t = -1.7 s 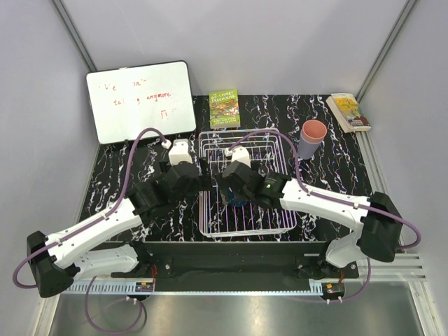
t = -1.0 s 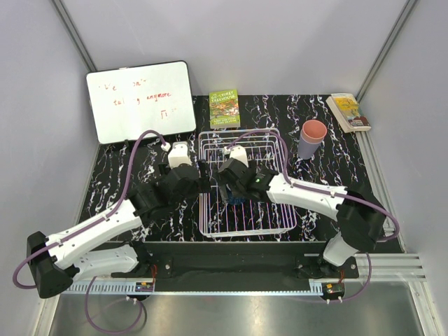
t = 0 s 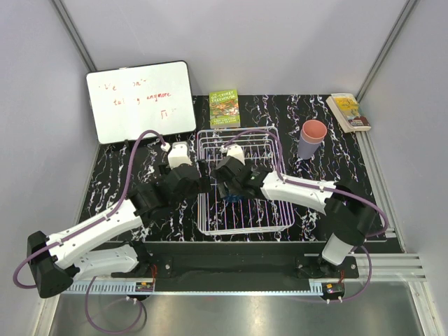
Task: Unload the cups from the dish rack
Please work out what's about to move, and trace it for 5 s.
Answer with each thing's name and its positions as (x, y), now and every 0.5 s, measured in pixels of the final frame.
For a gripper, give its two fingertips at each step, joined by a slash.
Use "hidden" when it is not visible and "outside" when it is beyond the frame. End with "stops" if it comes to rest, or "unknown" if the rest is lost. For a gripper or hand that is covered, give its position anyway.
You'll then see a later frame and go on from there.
dark blue mug: (234, 190) (234, 185) (229, 167) (231, 167) (238, 158) (242, 156) (242, 157) (240, 159) (235, 162) (233, 163) (212, 170)
left gripper: (207, 188)/(204, 163) (207, 188)/(204, 163) (206, 191)/(209, 174) (197, 198)/(207, 174) (200, 197)/(213, 177) (209, 189)/(221, 174) (224, 180)/(222, 169) (238, 176)/(229, 169) (241, 175)/(233, 168) (240, 175)/(233, 168) (220, 178)/(212, 171)
right gripper: (223, 196)/(221, 181) (230, 190)/(228, 173) (225, 172)/(236, 163) (227, 171)/(241, 163) (238, 159)/(248, 154) (243, 154)/(253, 150) (243, 155)/(253, 151) (242, 158)/(252, 153) (236, 162)/(247, 157) (238, 161)/(249, 156) (241, 157)/(255, 151)

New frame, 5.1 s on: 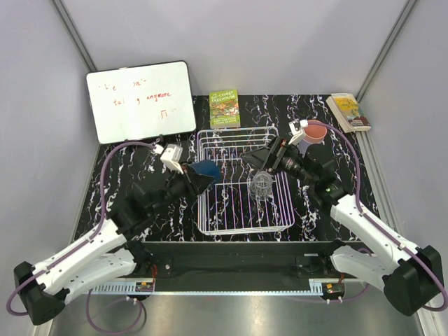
dark blue mug: (206, 172) (176, 160) (162, 165) (156, 173) (158, 182) (159, 185) (162, 185) (162, 185) (161, 184) hidden hidden
left gripper: (214, 179)/(206, 171) (180, 170)/(178, 159) (168, 172)/(167, 162) (162, 177)/(162, 168) (163, 183)/(164, 175) (163, 186)/(165, 178) (164, 187)/(166, 178) (168, 165)/(165, 146) (175, 157)/(168, 130) (195, 173)/(189, 146) (233, 189)/(220, 160)
right gripper: (242, 156)/(257, 150) (248, 157)/(262, 150) (250, 160)/(264, 152) (251, 163)/(265, 154) (251, 163)/(265, 154) (251, 163)/(265, 154) (251, 163)/(265, 154) (251, 163)/(265, 154) (254, 166)/(267, 154) (261, 175)/(270, 156) (275, 176)/(276, 154)

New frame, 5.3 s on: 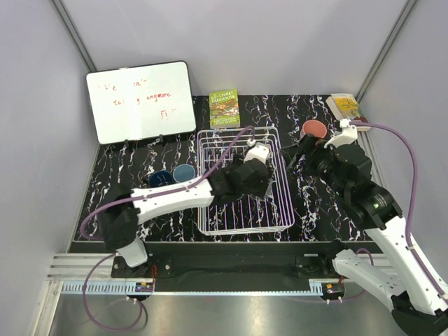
clear glass tumbler: (260, 186) hidden hidden hidden hidden hidden (234, 168) (239, 172) (238, 174) (240, 172) (240, 171)
left gripper: (262, 195)/(240, 162) (267, 198)/(252, 167) (267, 198)/(255, 171) (266, 195)/(255, 175) (263, 192)/(253, 175) (251, 184)/(239, 165) (237, 164)/(224, 153) (242, 168)/(229, 161) stops
right gripper: (289, 169)/(282, 150) (292, 174)/(287, 155) (292, 178)/(287, 160) (291, 179)/(286, 162) (290, 180)/(285, 163) (290, 180)/(286, 163) (288, 180)/(281, 163) (281, 181)/(270, 165) (275, 178)/(261, 166) (267, 178)/(257, 170) (267, 177)/(258, 169)

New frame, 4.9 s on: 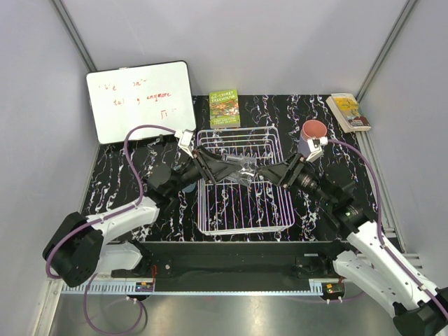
clear glass tumbler: (239, 170) (241, 174) (241, 174) (243, 175) (249, 175) (269, 175) (303, 174) (310, 176) (309, 178) (307, 177) (306, 174)
left gripper: (242, 168)/(229, 160) (244, 171)/(232, 163) (245, 171)/(233, 163) (248, 173)/(235, 165) (251, 175)/(239, 164) (249, 169)/(237, 160) (236, 165)/(218, 146) (227, 172)/(212, 151) (225, 173)/(211, 152) (223, 174)/(211, 153) (221, 175)/(209, 153)
right gripper: (267, 177)/(257, 169) (271, 177)/(261, 169) (267, 175)/(257, 168) (261, 174)/(251, 166) (257, 173)/(248, 165) (275, 174)/(265, 166) (300, 174)/(298, 164) (305, 170)/(298, 161) (306, 172)/(298, 164) (306, 172)/(295, 163) (310, 165)/(298, 150)

